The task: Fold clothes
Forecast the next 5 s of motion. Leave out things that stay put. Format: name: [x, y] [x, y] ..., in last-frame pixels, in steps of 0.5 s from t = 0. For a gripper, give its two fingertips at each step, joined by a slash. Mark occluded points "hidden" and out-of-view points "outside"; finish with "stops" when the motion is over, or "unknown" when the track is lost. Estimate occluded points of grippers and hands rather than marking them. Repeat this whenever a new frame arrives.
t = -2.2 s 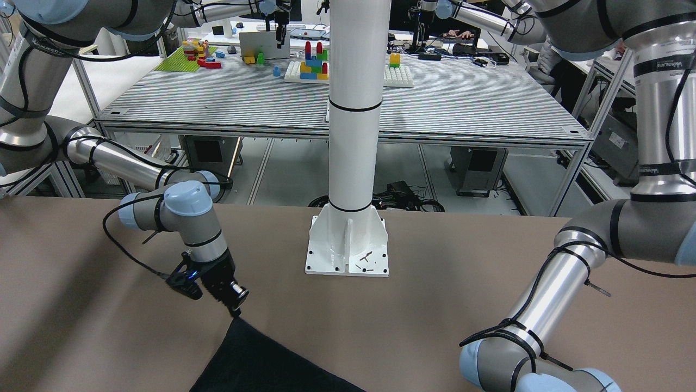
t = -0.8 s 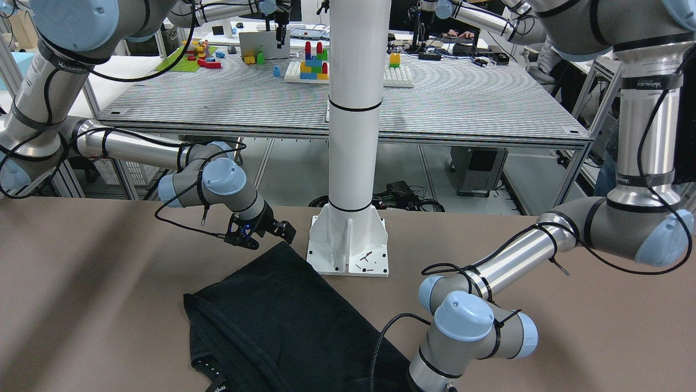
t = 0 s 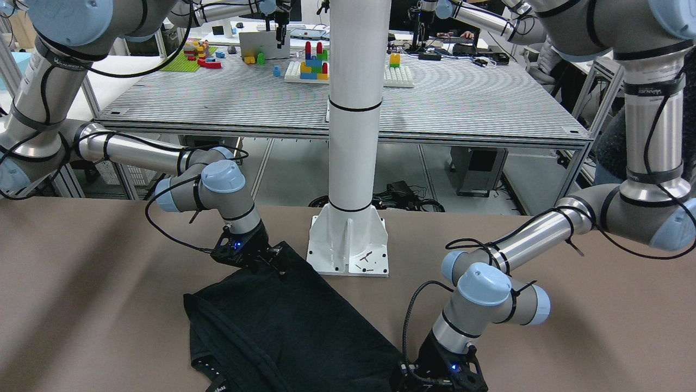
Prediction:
black shirt: [289, 332] [289, 332] [289, 332] [291, 333] [301, 339] [311, 344] [321, 350] [321, 354] stops
left gripper: [259, 273]/[284, 274] [251, 278]/[279, 280] [251, 281]/[279, 285] [250, 283]/[278, 289] [248, 286]/[277, 292] [247, 288]/[275, 295] [246, 290]/[274, 298] [243, 297]/[272, 305] [244, 304]/[272, 312] [258, 311]/[282, 317] [268, 313]/[290, 319]

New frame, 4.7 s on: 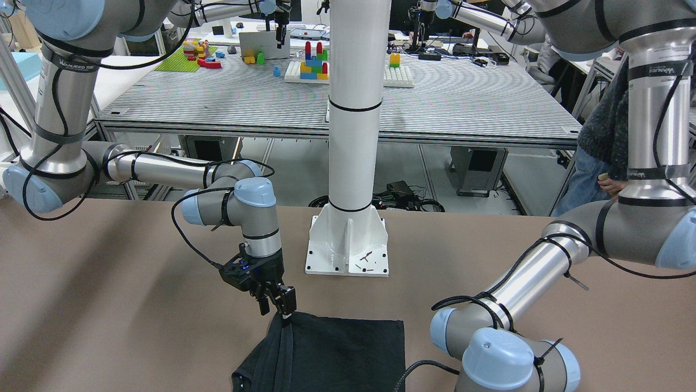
left gripper: [264, 314]/[287, 320] [271, 313]/[292, 317] [277, 312]/[296, 315] [279, 312]/[294, 314] [278, 314]/[288, 315] [276, 315]/[282, 317] [271, 313]/[275, 313] [265, 309]/[269, 309] [258, 305]/[280, 305] [247, 333]/[287, 331] [241, 353]/[282, 353]

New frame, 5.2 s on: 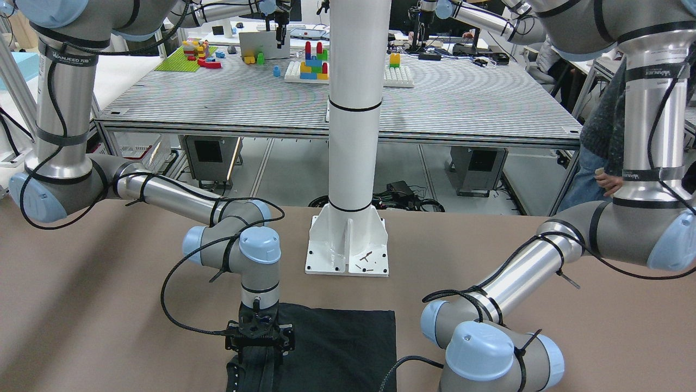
left gripper: [239, 362]/[280, 362] [216, 364]/[258, 363] [193, 366]/[237, 365] outside outside outside outside [259, 322]/[277, 343] [263, 318]/[280, 336] [269, 312]/[284, 326] [271, 308]/[282, 316]

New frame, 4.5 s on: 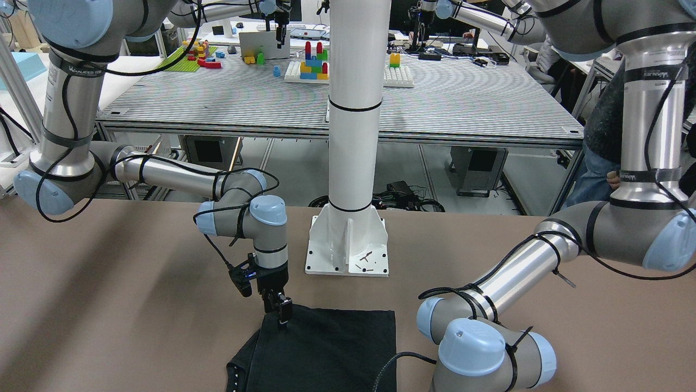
black shirt: [319, 353] [317, 351] [316, 350] [315, 349] [315, 349] [314, 349] [314, 348] [314, 348] [314, 344] [310, 342] [300, 349]
left gripper: [269, 313]/[284, 327] [271, 308]/[282, 317] [274, 303]/[280, 306] [275, 302]/[279, 303] [274, 302]/[279, 303] [274, 302]/[278, 303] [274, 302]/[278, 303] [274, 302]/[278, 303] [274, 292]/[278, 293] [271, 290]/[275, 291] [257, 311]/[262, 313]
right gripper: outside outside outside outside outside [384, 309]/[399, 316] [384, 307]/[394, 312] [384, 305]/[388, 306] [384, 292]/[387, 293] [383, 290]/[386, 291] [379, 320]/[383, 321]

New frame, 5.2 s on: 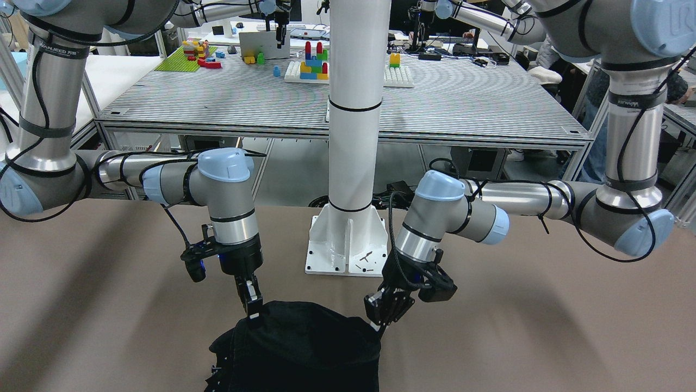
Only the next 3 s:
black shirt: [296, 352] [272, 380] hidden hidden hidden hidden hidden
left gripper: [252, 319]/[257, 321] [228, 376]/[233, 378] outside outside outside outside outside

